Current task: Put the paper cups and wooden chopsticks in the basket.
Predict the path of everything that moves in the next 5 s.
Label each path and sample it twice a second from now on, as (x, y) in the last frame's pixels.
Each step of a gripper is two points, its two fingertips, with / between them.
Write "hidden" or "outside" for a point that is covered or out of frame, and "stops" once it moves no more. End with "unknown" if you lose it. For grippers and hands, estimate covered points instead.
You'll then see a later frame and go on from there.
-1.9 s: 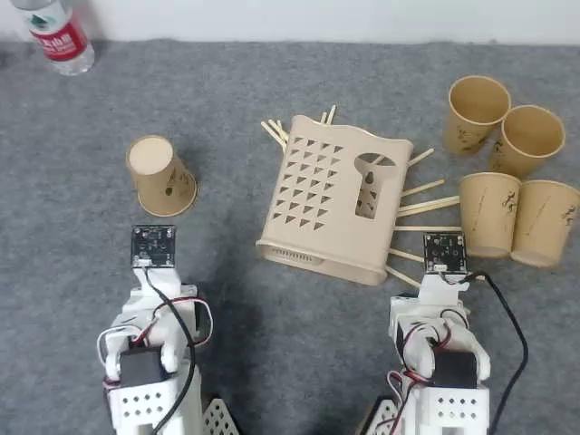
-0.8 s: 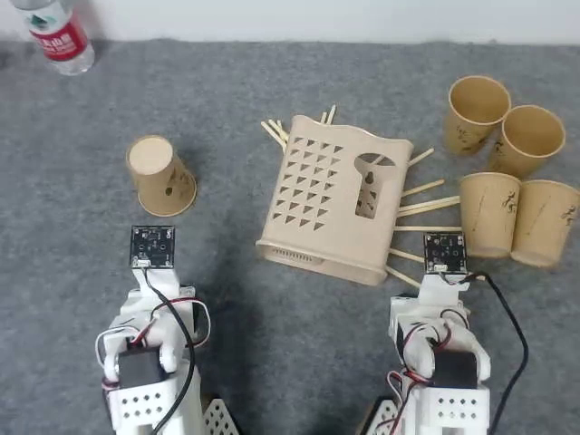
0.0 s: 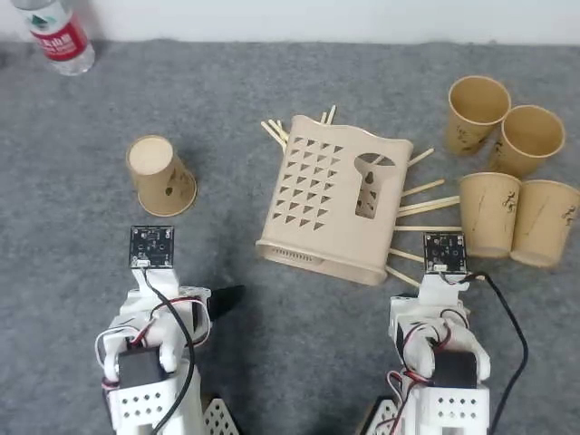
left gripper: (168, 296)/(245, 288) (168, 296)/(245, 288) (168, 296)/(245, 288) (168, 296)/(245, 288) (168, 296)/(245, 288) (167, 292)/(244, 285) (163, 278)/(241, 271) (163, 277)/(208, 267) (165, 277)/(182, 270) (167, 276)/(175, 274) (167, 276)/(175, 275)
right gripper: (418, 299)/(425, 299) (418, 299)/(425, 299) (418, 299)/(425, 299) (418, 299)/(425, 299) (418, 299)/(425, 299) (417, 298)/(424, 298) (413, 288)/(420, 288) (412, 278)/(419, 278) (411, 277)/(419, 277) (411, 279)/(419, 277) (418, 253)/(425, 252)

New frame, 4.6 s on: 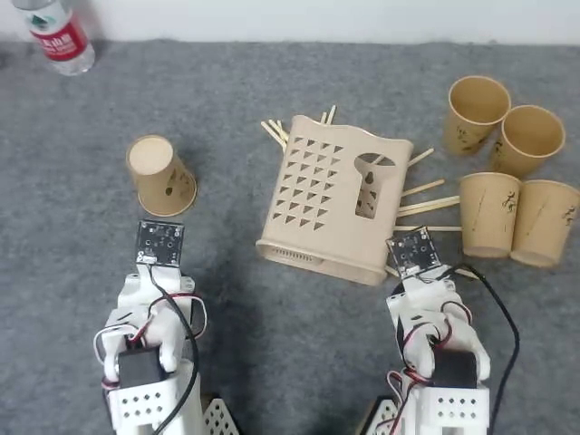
right gripper: (411, 279)/(419, 277) (420, 247)/(427, 246) (428, 215)/(435, 214) (441, 209)/(449, 208) (445, 198)/(453, 197) (445, 159)/(460, 157) (444, 113)/(468, 111) (402, 126)/(442, 117) (393, 142)/(433, 130) (386, 162)/(426, 145) (381, 175)/(419, 156)

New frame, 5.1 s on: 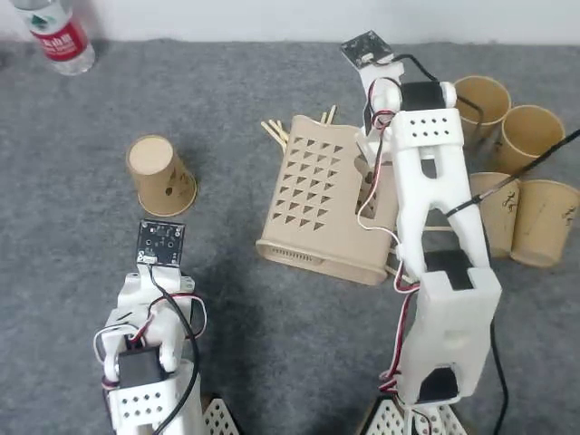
beige plastic basket: (335, 199) (335, 202) (335, 205) (332, 193) (314, 176) (303, 184) (303, 208) (303, 231) (312, 237) (320, 237) (303, 256)
wooden chopstick: (314, 170) (308, 175) (302, 179) (300, 180) hidden hidden hidden (300, 180) stops
right gripper: (380, 178)/(418, 158) (380, 178)/(412, 162) (381, 178)/(406, 167) (383, 164)/(405, 155) (371, 139)/(394, 130) (363, 138)/(387, 127) (364, 154)/(387, 138) (366, 170)/(388, 149) (377, 180)/(396, 156) (387, 188)/(403, 162) (369, 201)/(381, 172)

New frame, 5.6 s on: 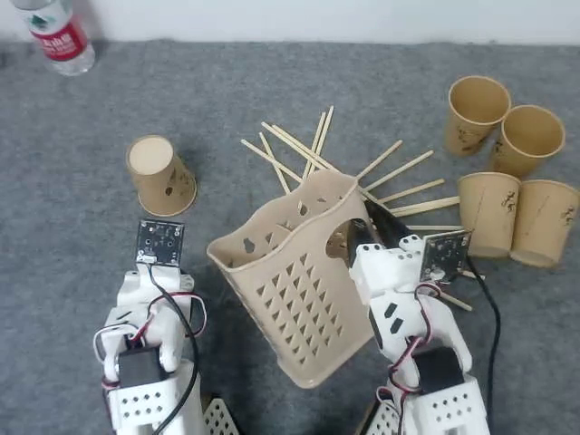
beige plastic basket: (298, 276) (298, 276) (298, 276) (298, 276) (298, 276) (300, 278) (303, 280) (306, 283) (309, 285) stops
left gripper: (167, 276)/(178, 273) (134, 223)/(181, 218) (137, 213)/(186, 211) (146, 197)/(192, 195) (177, 204)/(222, 204) (198, 220)/(239, 226) (200, 215)/(237, 224) (200, 201)/(236, 209) (201, 186)/(236, 194) (208, 192)/(245, 202) (220, 210)/(261, 227)

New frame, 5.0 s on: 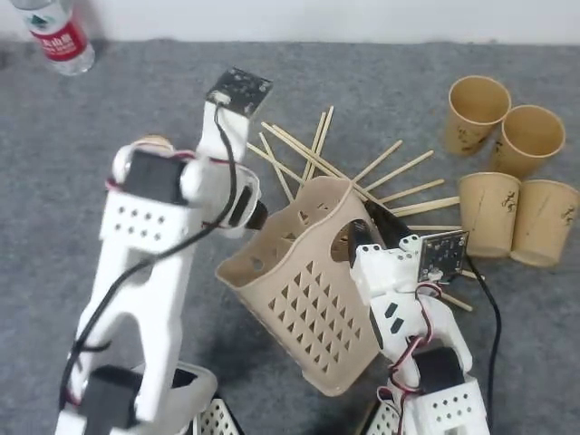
beige plastic basket: (311, 285) (311, 285) (301, 263) (277, 234) (269, 224) (264, 235) (259, 247) (238, 201) (219, 206) (205, 202) (209, 223)
wooden chopstick: (300, 180) (300, 180) (300, 180) (300, 180) (300, 180) (300, 180) (300, 180) (309, 175) (314, 171) stops
left gripper: (220, 210)/(261, 227) (246, 248)/(275, 264) (257, 244)/(269, 251) (245, 229)/(253, 235) (224, 223)/(232, 228) (220, 228)/(228, 233) (216, 233)/(225, 238) (192, 225)/(200, 229) (164, 220)/(172, 225) (145, 209)/(159, 217) (143, 206)/(166, 219)
right gripper: (354, 221)/(366, 201) (354, 221)/(366, 201) (350, 208)/(362, 183) (341, 211)/(352, 186) (336, 197)/(351, 192) (325, 222)/(361, 207) (313, 247)/(371, 221) (297, 275)/(355, 236) (331, 243)/(394, 217) (352, 220)/(418, 203) (352, 219)/(417, 203)

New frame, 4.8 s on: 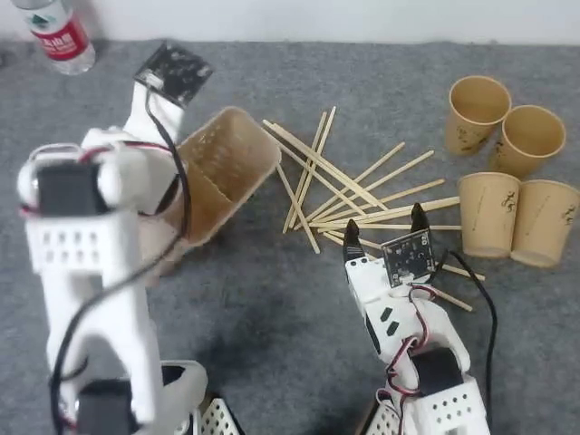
beige plastic basket: (203, 193) (219, 267) (225, 297) stops
left gripper: (142, 200)/(164, 212) (145, 215)/(169, 230) (140, 234)/(163, 249) (115, 260)/(138, 272) (116, 259)/(140, 271) (119, 256)/(144, 264) (153, 249)/(178, 258) (156, 252)/(181, 261) (151, 258)/(175, 266) (142, 255)/(166, 263) (147, 264)/(172, 274)
right gripper: (352, 219)/(417, 203) (352, 219)/(417, 203) (351, 222)/(412, 206) (341, 236)/(389, 217) (314, 251)/(362, 222) (308, 258)/(352, 230) (311, 256)/(353, 229) (315, 259)/(358, 232) stops

